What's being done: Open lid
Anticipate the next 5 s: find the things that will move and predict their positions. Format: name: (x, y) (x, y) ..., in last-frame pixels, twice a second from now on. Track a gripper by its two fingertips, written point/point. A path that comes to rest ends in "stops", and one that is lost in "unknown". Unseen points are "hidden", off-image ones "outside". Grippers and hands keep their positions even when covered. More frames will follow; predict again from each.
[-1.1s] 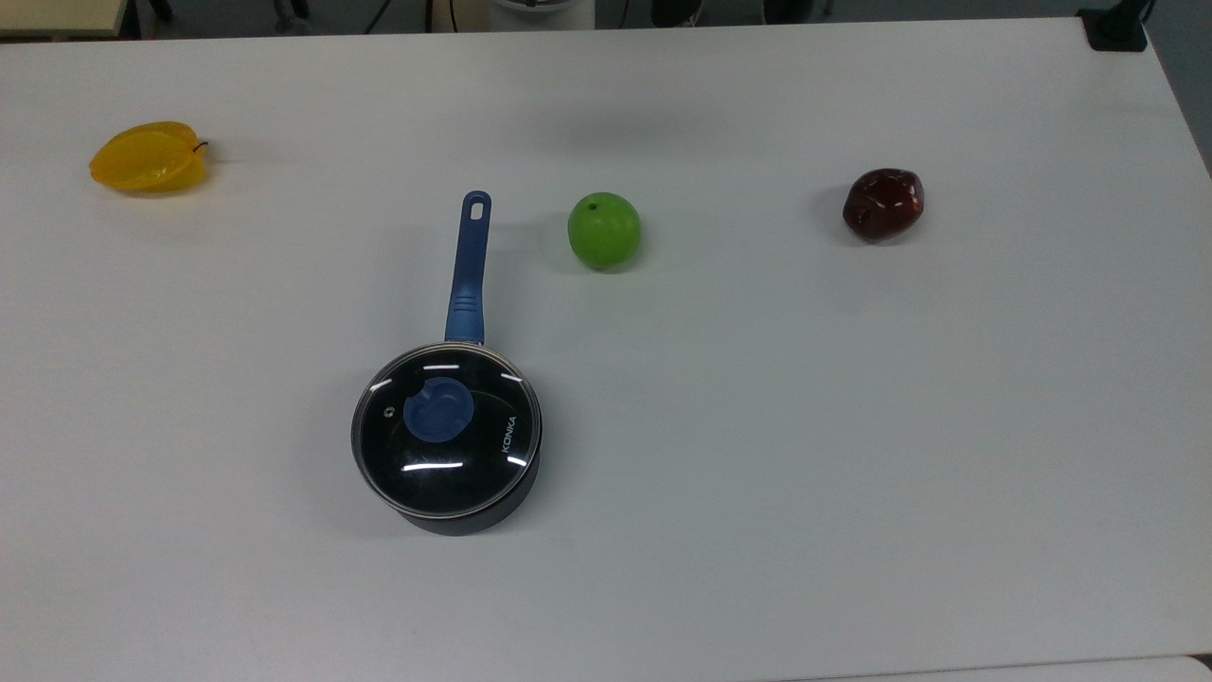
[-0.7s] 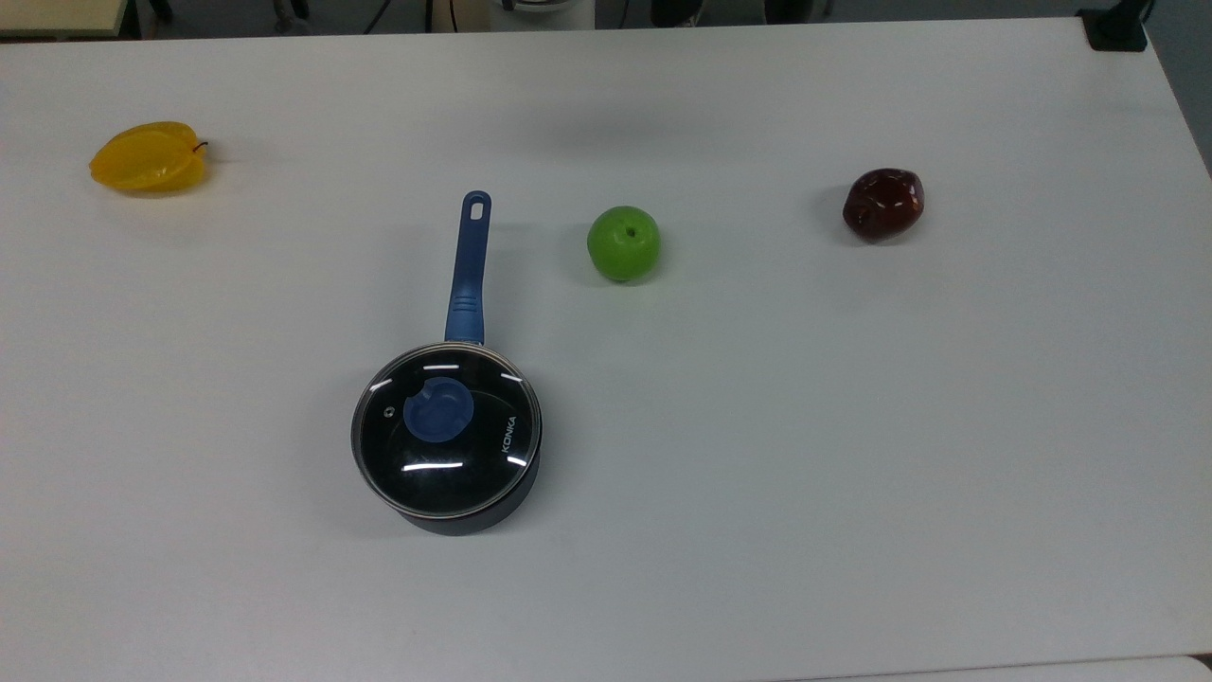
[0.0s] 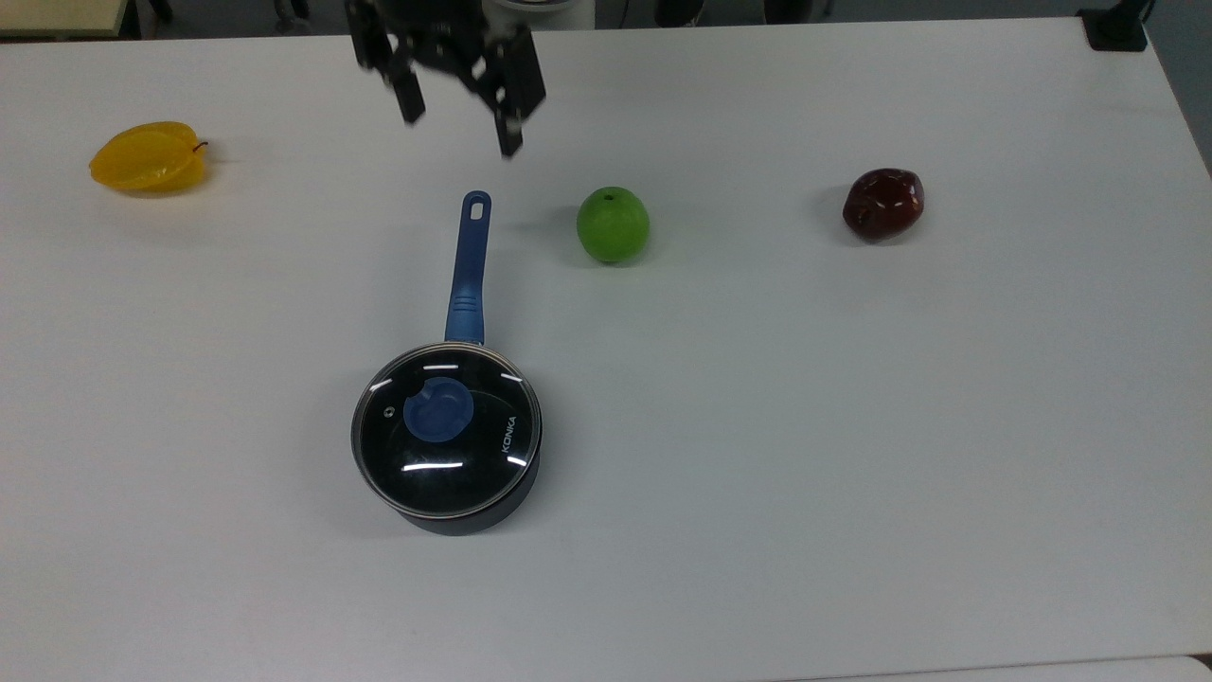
glass lid with blue knob: (445, 428) (445, 428) (445, 428) (445, 428) (445, 428) (445, 428) (429, 425) (366, 410) (209, 366) (184, 366) (207, 380)
gripper: (417, 117)/(506, 146) (417, 285)/(494, 334) (423, 364)/(495, 420) (418, 387)/(489, 442) (403, 389)/(471, 445) (407, 401)/(460, 444) (410, 407)/(454, 442) (339, 379)/(383, 418) (173, 331)/(205, 373) (148, 333)/(174, 372) (171, 349)/(198, 387)

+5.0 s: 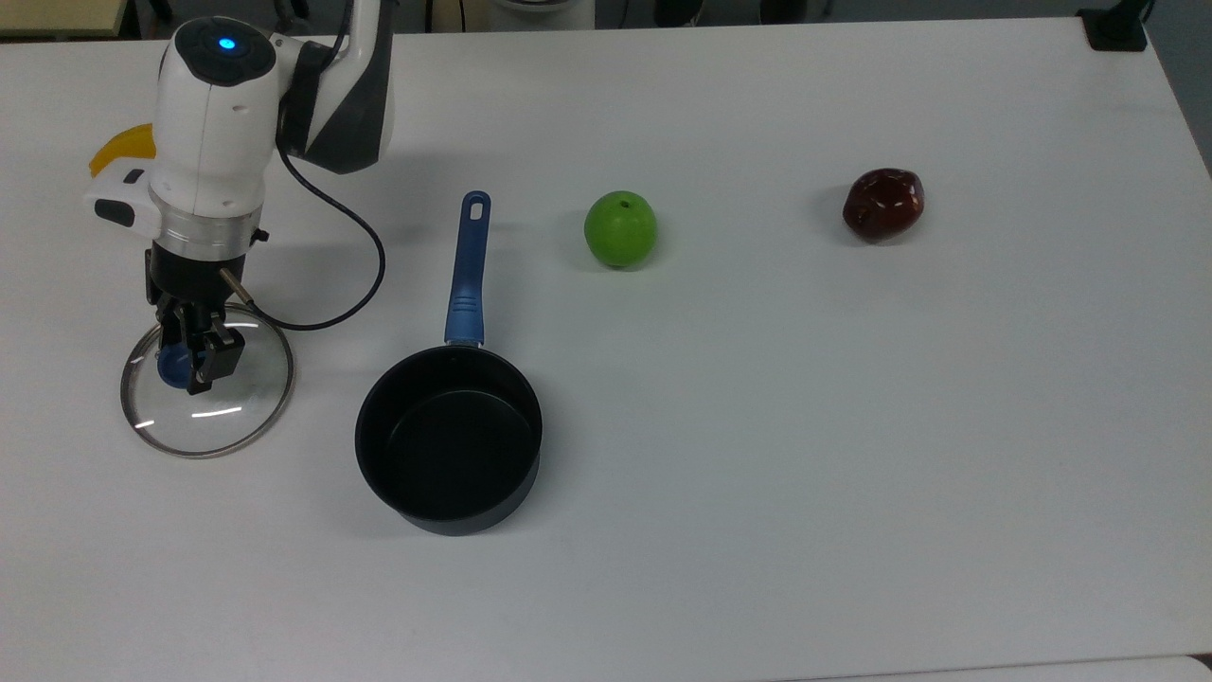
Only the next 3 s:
gripper: (171, 350)/(198, 388) (170, 351)/(196, 389) (137, 330)/(169, 384) (92, 281)/(130, 346) (207, 225)/(259, 291) (375, 64)/(462, 103) outside

